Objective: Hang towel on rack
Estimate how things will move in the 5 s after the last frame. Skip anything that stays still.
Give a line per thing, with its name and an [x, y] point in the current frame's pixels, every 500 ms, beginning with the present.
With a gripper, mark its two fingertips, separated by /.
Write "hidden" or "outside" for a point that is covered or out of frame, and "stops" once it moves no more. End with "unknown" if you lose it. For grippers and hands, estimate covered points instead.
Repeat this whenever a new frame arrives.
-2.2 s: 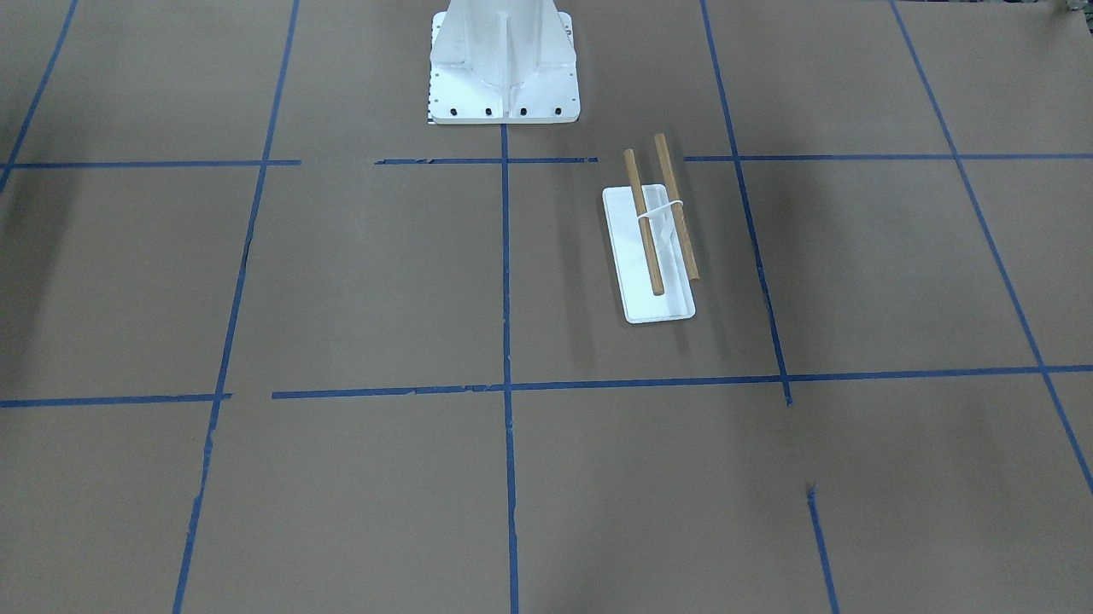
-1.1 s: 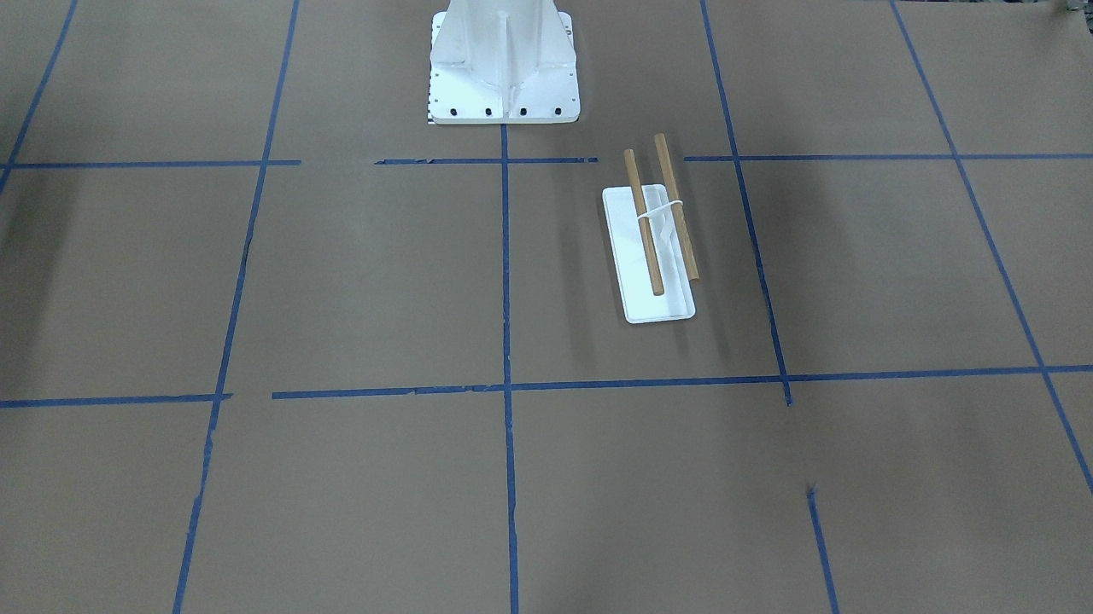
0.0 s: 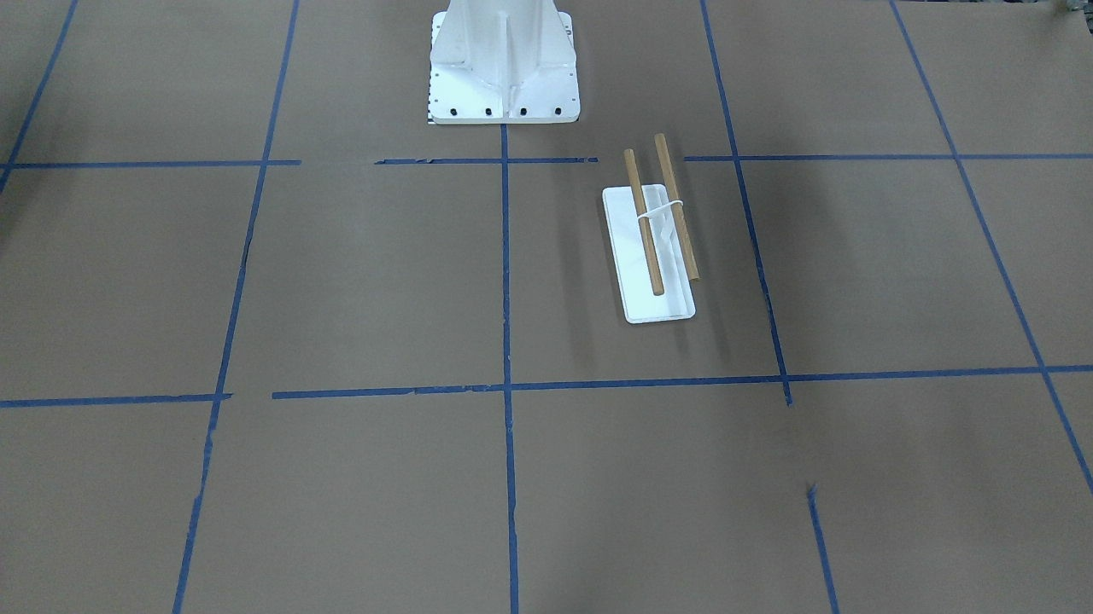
robot's left gripper: outside outside outside outside outside outside outside outside outside outside outside/[1053, 303]
robot's right gripper: outside outside outside outside outside outside outside outside outside outside [161, 324]/[153, 326]

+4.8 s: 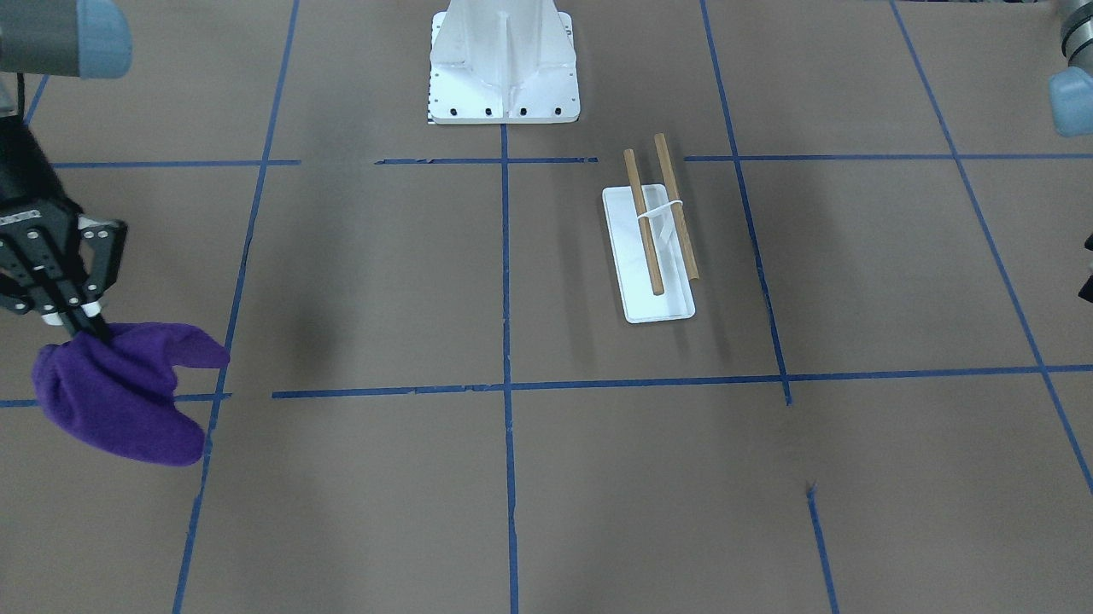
purple towel: [125, 391] [336, 300] [447, 233] [495, 179] [511, 154] [510, 146] [509, 143] [513, 139] [506, 140] [496, 143] [486, 146]
robot's left gripper: outside [934, 307]/[920, 286] [730, 258]/[721, 248] [595, 204]/[571, 200] [556, 178]/[528, 174] [545, 177]/[518, 174] [530, 177]/[515, 176] [528, 174]/[527, 174] [526, 168]/[525, 168] [518, 136]/[516, 135] [498, 118]/[497, 117]
robot's right gripper: [72, 347]/[64, 349] [331, 258]/[324, 261] [455, 167]/[449, 171] [493, 121]/[488, 125] [496, 107]/[491, 111] [498, 97]/[493, 101] [500, 92]/[495, 96] [501, 83]/[495, 89] [517, 44]/[464, 92] [437, 43]/[370, 99] [258, 75]/[185, 127]

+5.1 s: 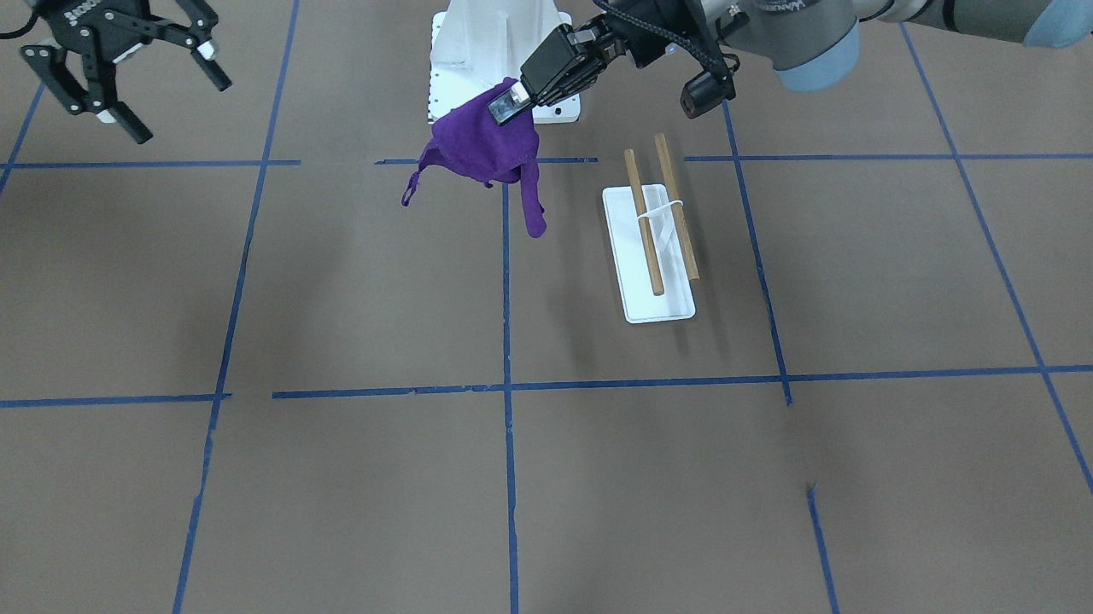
purple towel: [483, 147] [516, 173] [549, 199] [583, 211] [619, 211] [654, 211] [670, 213] [663, 216] [656, 218] stops
robot's left gripper: [491, 117]/[490, 117] [491, 140]/[490, 139] [536, 181]/[534, 180] [608, 189]/[606, 189] [687, 180]/[686, 179] [717, 193]/[716, 193] [736, 209]/[735, 210] [746, 213]/[740, 214] [766, 201]/[724, 208] [807, 206]/[752, 213] [876, 228]/[810, 231]
robot's right gripper: [215, 88]/[139, 137] [101, 177]/[16, 206] [29, 211]/outside outside outside outside outside outside outside outside outside

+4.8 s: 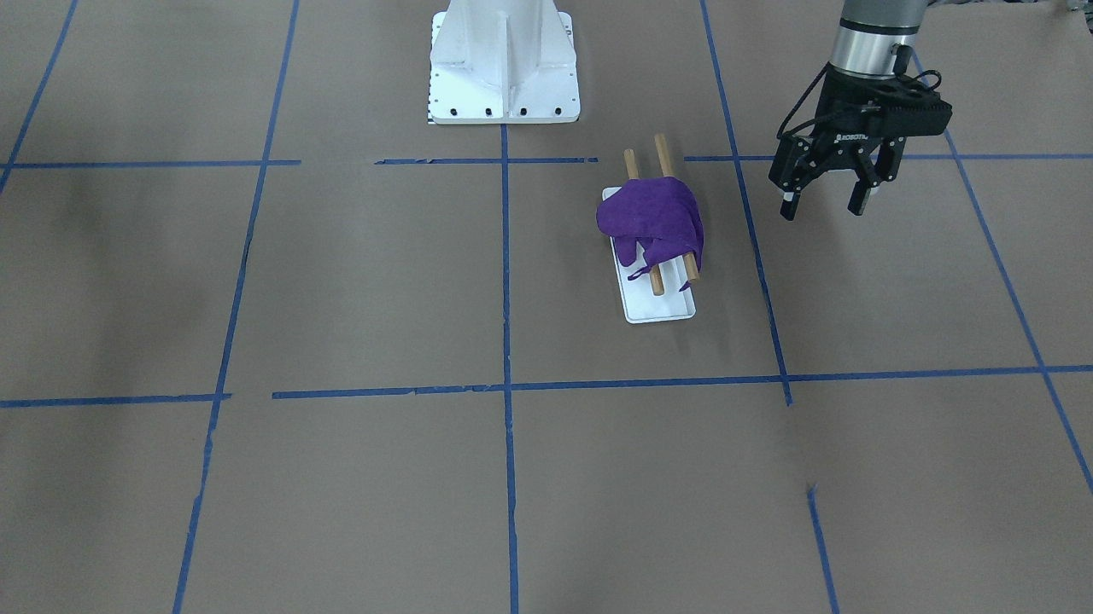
robot's left gripper: [851, 217]/[788, 221] [950, 253]/[877, 253] [1084, 266]/[1006, 257] outside outside outside outside outside outside stops

